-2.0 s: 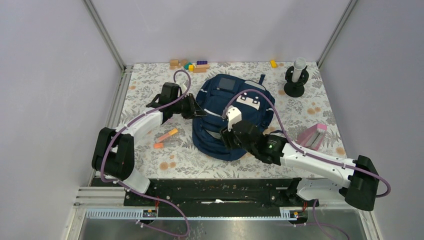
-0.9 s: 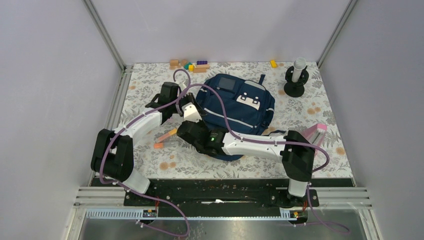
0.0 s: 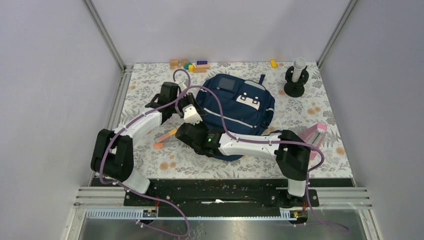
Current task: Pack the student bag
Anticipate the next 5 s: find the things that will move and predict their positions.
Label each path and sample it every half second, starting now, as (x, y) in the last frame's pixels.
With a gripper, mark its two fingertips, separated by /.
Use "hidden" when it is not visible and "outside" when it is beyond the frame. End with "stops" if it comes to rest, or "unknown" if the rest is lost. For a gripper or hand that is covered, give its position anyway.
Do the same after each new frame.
navy blue backpack: (234, 117) (233, 117) (233, 117) (233, 117) (233, 117) (231, 117) (229, 116) (226, 115) stops
robot's left gripper: (205, 114)/(206, 114) (204, 113)/(205, 113) (203, 113)/(204, 112) (202, 112)/(203, 112) (201, 112)/(202, 112) (200, 112)/(201, 111) (197, 111)/(198, 111) (195, 111)/(196, 111) stops
robot's right gripper: (201, 128)/(201, 128) (206, 131)/(206, 131) (208, 133)/(208, 133) (213, 135)/(213, 135) (221, 137)/(221, 137) (229, 138)/(229, 138) (236, 141)/(236, 141) (249, 137)/(249, 137) (250, 134)/(250, 134) (252, 130)/(252, 130) (254, 121)/(254, 121)

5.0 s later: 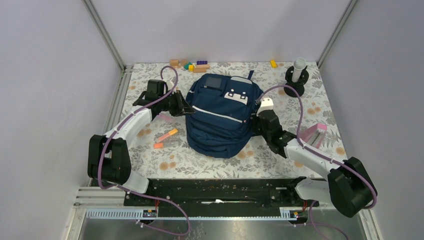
robot's right gripper: (254, 120)/(254, 120) (254, 113)/(254, 113) (252, 111)/(260, 109) (247, 128)/(256, 119) (238, 127)/(244, 117) (234, 126)/(238, 117) (236, 124)/(236, 124) (233, 131)/(233, 131) (227, 137)/(227, 137) (218, 137)/(218, 137) (214, 134)/(214, 134)

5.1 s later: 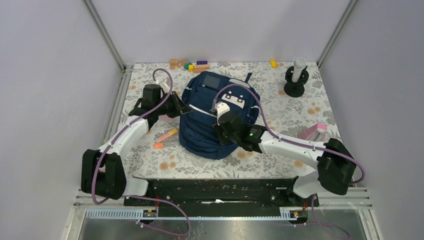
navy blue backpack: (218, 115) (222, 120) (225, 121) stops
robot's left gripper: (191, 111)/(192, 110) (205, 126)/(206, 126) (199, 124)/(212, 122) (199, 113)/(207, 110) (204, 116)/(207, 115) (204, 119)/(208, 119) (207, 119)/(208, 119) (208, 118)/(208, 118) (208, 118)/(208, 118) (207, 115)/(207, 115) (206, 115)/(206, 115)
robot's right gripper: (218, 134)/(218, 134) (237, 135)/(237, 135) (244, 137)/(244, 137) (244, 137)/(244, 137) (243, 138)/(243, 138) (243, 138)/(243, 138) (238, 140)/(238, 140) (219, 140)/(219, 140) (212, 140)/(212, 140) (209, 138)/(209, 138) (210, 136)/(217, 129)

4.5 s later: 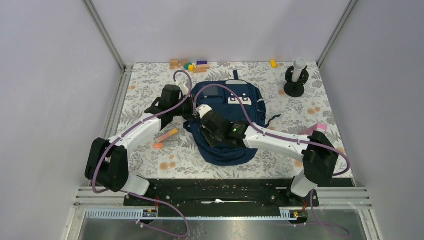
navy blue backpack: (227, 123) (226, 123) (226, 123) (226, 123) (226, 123) (226, 123) (233, 129) (237, 131) (235, 127) (233, 125) (233, 125)
robot's left gripper: (207, 115)/(207, 115) (206, 115)/(206, 115) (206, 115)/(206, 115) (205, 115)/(205, 115) (205, 116)/(205, 115) (205, 115)/(205, 115) (195, 106)/(208, 107) (176, 109)/(191, 106) (158, 118)/(171, 107) (150, 123)/(162, 112) (155, 120)/(164, 112)
robot's right gripper: (208, 138)/(208, 138) (212, 134)/(219, 127) (237, 134)/(245, 126) (235, 136)/(244, 127) (238, 133)/(246, 124) (242, 121)/(242, 120) (251, 120)/(252, 120) (254, 121)/(254, 120) (237, 116)/(237, 116) stops

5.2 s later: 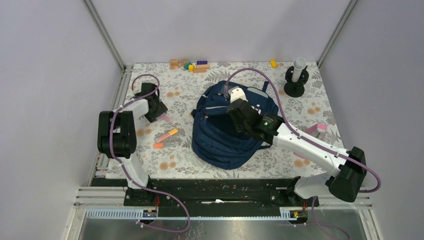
pink highlighter: (162, 116) (164, 115) (183, 118) (191, 117) (189, 119) (202, 134) (221, 141) (232, 138) (243, 134) (245, 132) (242, 129)
robot's left gripper: (156, 119)/(164, 113) (163, 116)/(165, 115) (183, 119)/(186, 118) (189, 114)/(192, 114) (189, 116)/(192, 116) (201, 133)/(204, 134) (226, 139)/(228, 141) (236, 132)/(238, 132) (243, 126)/(246, 125) (243, 123)/(246, 122) (235, 122)/(238, 120)
robot's right gripper: (239, 119)/(239, 119) (246, 119)/(246, 119) (251, 122)/(251, 122) stops

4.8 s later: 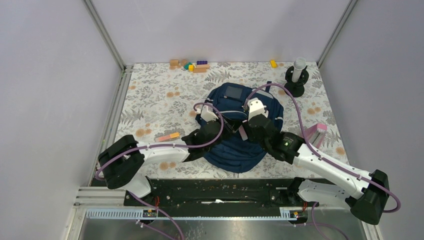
robot's left gripper: (237, 123)/(239, 122) (235, 119)/(238, 117) (233, 122)/(241, 117) (232, 129)/(242, 129) (208, 132)/(223, 136) (183, 129)/(200, 128) (165, 145)/(179, 134) (161, 150)/(172, 138) (161, 145)/(171, 136) (166, 137)/(176, 131) (163, 141)/(172, 136)

